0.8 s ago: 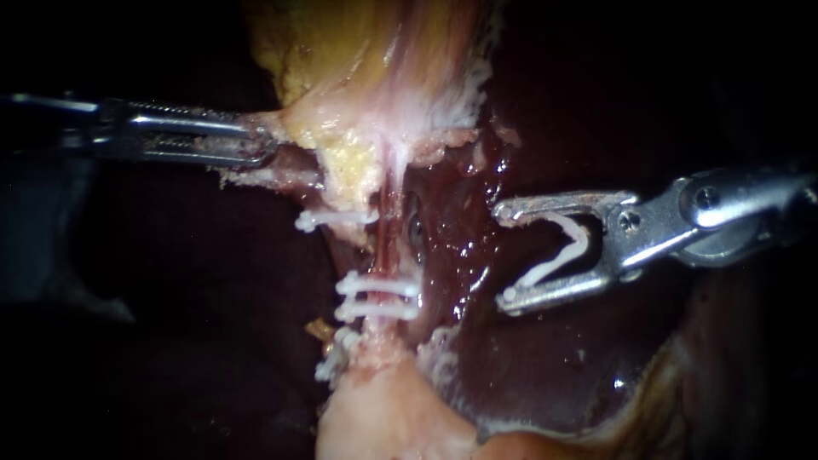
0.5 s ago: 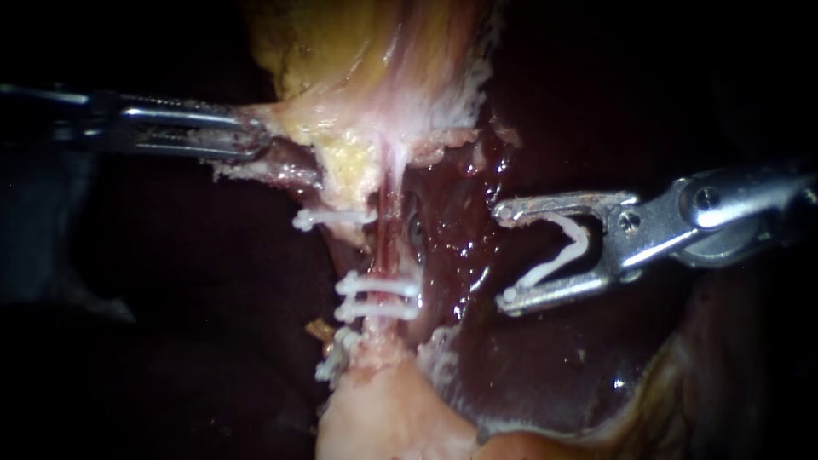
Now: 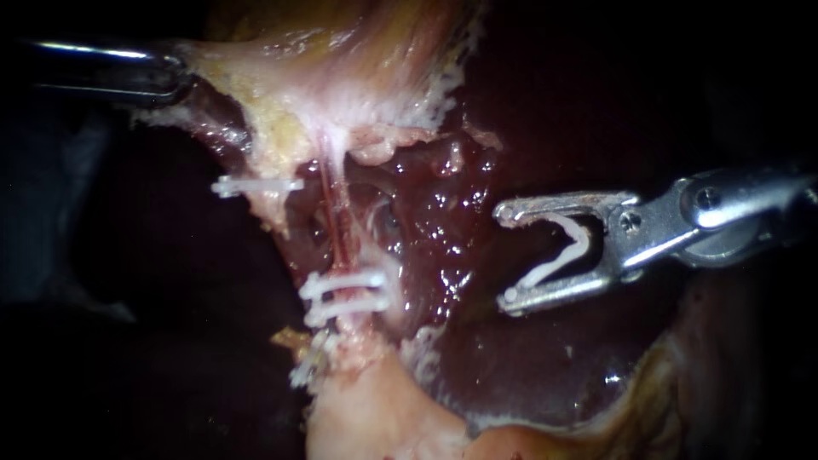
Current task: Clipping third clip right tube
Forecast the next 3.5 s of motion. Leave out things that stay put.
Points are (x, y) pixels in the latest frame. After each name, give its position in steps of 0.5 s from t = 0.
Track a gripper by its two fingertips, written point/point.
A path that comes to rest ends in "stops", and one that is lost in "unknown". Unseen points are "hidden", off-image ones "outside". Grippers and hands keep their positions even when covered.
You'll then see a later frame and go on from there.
white surgical clip: (552, 249) (501, 238) (408, 227) (359, 229) (344, 227) (333, 225) (324, 222) (316, 219)
right gripper: (496, 213)/(498, 303) (450, 203)/(444, 290) (367, 198)/(354, 268) (312, 203)/(307, 266) (294, 202)/(289, 265) (281, 205)/(277, 258) (272, 209)/(269, 247) (263, 214)/(260, 236)

